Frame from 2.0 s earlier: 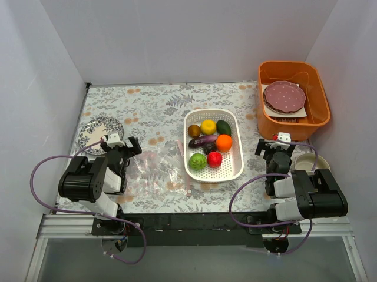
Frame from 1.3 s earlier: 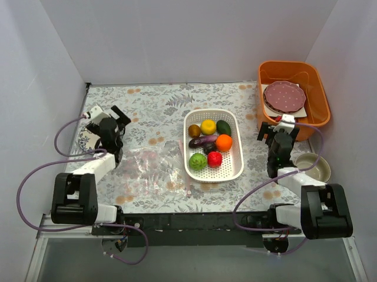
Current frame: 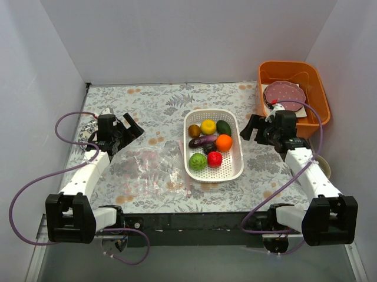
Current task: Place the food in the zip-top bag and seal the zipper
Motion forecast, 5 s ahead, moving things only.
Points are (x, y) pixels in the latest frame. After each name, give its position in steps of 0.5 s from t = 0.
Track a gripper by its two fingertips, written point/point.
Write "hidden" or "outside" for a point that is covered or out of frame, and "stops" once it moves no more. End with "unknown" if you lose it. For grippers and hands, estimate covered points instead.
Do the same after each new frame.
clear zip-top bag with pink zipper: (156, 170) (156, 170) (156, 170) (156, 170) (156, 170) (150, 167) (149, 160) (150, 157) (158, 155) (163, 156) (165, 155)
robot's left gripper: (126, 141)/(142, 130) (141, 148)/(159, 140) (152, 165)/(170, 161) (156, 166)/(165, 164) (159, 164)/(160, 164) (153, 160)/(154, 160) (150, 155)/(151, 154) (149, 152)/(150, 152) (157, 152)/(158, 152) (163, 153)/(164, 153) (164, 154)/(165, 154)
robot's right gripper: (241, 133)/(258, 136) (238, 144)/(253, 147) (235, 147)/(250, 150) (235, 151)/(249, 154) (231, 154)/(240, 155) (211, 152)/(218, 151) (199, 149)/(206, 148) (195, 141)/(201, 140) (193, 139)/(198, 138) (191, 144)/(195, 143) (198, 141)/(202, 140)

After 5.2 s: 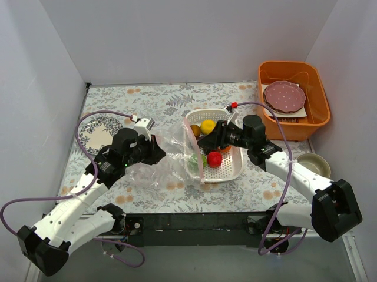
clear zip-top bag with pink zipper: (166, 155) (167, 155) (165, 156) (159, 159) (155, 148) (156, 148) (157, 148) (158, 148) (159, 148) (156, 147) (152, 146)
robot's left gripper: (165, 153)/(166, 153) (167, 154)/(168, 154) (164, 151)/(166, 151) (150, 150)/(170, 148) (158, 149)/(177, 144) (161, 144)/(182, 139) (161, 144)/(182, 139) (166, 143)/(182, 140) (174, 139)/(179, 138) (175, 140)/(176, 140) (158, 136)/(159, 135)
robot's right gripper: (197, 142)/(202, 141) (196, 150)/(199, 149) (193, 154)/(193, 154) (184, 156)/(184, 156) (177, 147)/(177, 147) (180, 150)/(180, 150) (180, 148)/(180, 148) (181, 147)/(181, 147) (183, 149)/(183, 149) (184, 149)/(184, 149) (179, 145)/(179, 145)

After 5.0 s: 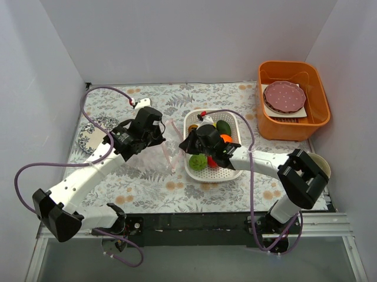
clear zip-top bag with pink zipper: (153, 146) (145, 149) (147, 153) (149, 152) (147, 152) (145, 152) (144, 153) (145, 153) (146, 153) stops
robot's left gripper: (159, 136)/(160, 136) (149, 136)/(150, 135) (159, 144)/(160, 144) (164, 143)/(165, 143) (164, 145)/(165, 144) (161, 144)/(162, 144) (161, 144)/(162, 144) (162, 144)/(163, 144) (163, 147)/(169, 146) (165, 158)/(171, 156) (162, 158)/(167, 157)
robot's right gripper: (180, 145)/(180, 145) (175, 147)/(175, 147) (182, 141)/(193, 140) (194, 157)/(204, 157) (179, 155)/(185, 154) (173, 154)/(177, 154) (175, 155)/(179, 154) (171, 157)/(172, 157) stops

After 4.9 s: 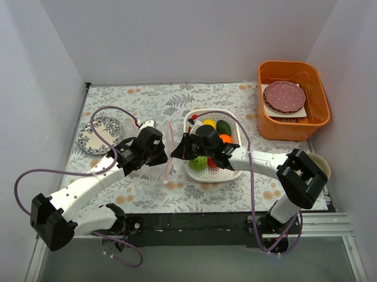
clear zip-top bag with pink zipper: (147, 150) (147, 150) (148, 148) (148, 147) (150, 145) (151, 144) (153, 145) (154, 147) stops
robot's left gripper: (162, 158)/(166, 157) (164, 157)/(171, 155) (166, 156)/(172, 155) (167, 155)/(169, 155) (162, 152)/(163, 152) (149, 150)/(150, 149) (159, 148)/(160, 148) (164, 151)/(165, 150) (167, 152)/(169, 151) stops
robot's right gripper: (171, 154)/(171, 154) (171, 155)/(171, 155) (171, 153)/(171, 153) (171, 152)/(171, 152) (176, 153)/(176, 153) (177, 153)/(177, 153) (187, 147)/(198, 146) (194, 161)/(208, 160) (192, 161)/(206, 160) (190, 157)/(205, 157) (192, 157)/(203, 158)

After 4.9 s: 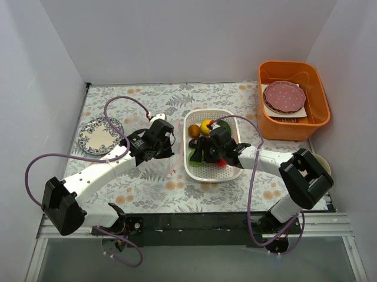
bumpy green fruit: (197, 157) (195, 146) (185, 149) (181, 145) (172, 148) (152, 159) hidden hidden hidden hidden hidden
round red fruit: (221, 159) (221, 159) (221, 159) (221, 159) (221, 159) (221, 159) (221, 159) (218, 159) (215, 159) (212, 160) (211, 161)
robot's left gripper: (169, 152)/(170, 152) (170, 152)/(171, 152) (173, 151)/(174, 151) (175, 147)/(176, 147) (172, 151)/(173, 151) (168, 151)/(169, 151) (168, 150)/(169, 149) (171, 148)/(172, 148) stops
robot's right gripper: (192, 159)/(203, 159) (191, 149)/(202, 149) (180, 152)/(190, 150) (178, 147)/(189, 145) (173, 150)/(183, 147) (178, 152)/(193, 148) (199, 148)/(215, 149) (210, 155)/(228, 156) (210, 160)/(228, 158) (206, 157)/(220, 155) (206, 160)/(218, 158)

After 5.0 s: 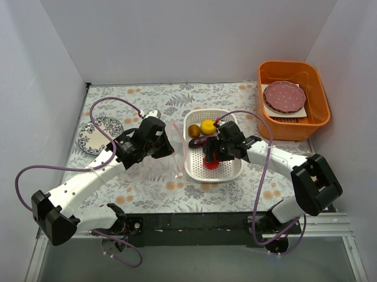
round red fruit: (211, 162) (210, 163) (211, 161) (212, 161) (213, 161) (213, 160) (207, 151) (190, 148) (184, 154) (180, 159) (141, 158)
robot's right gripper: (206, 160)/(218, 159) (206, 162)/(216, 161) (206, 160)/(216, 159) (207, 161)/(219, 160) (206, 162)/(221, 160) (207, 159)/(219, 158) (201, 148)/(212, 148) (181, 148)/(190, 145) (177, 151)/(187, 149) (177, 152)/(190, 148) (190, 139)/(206, 138)

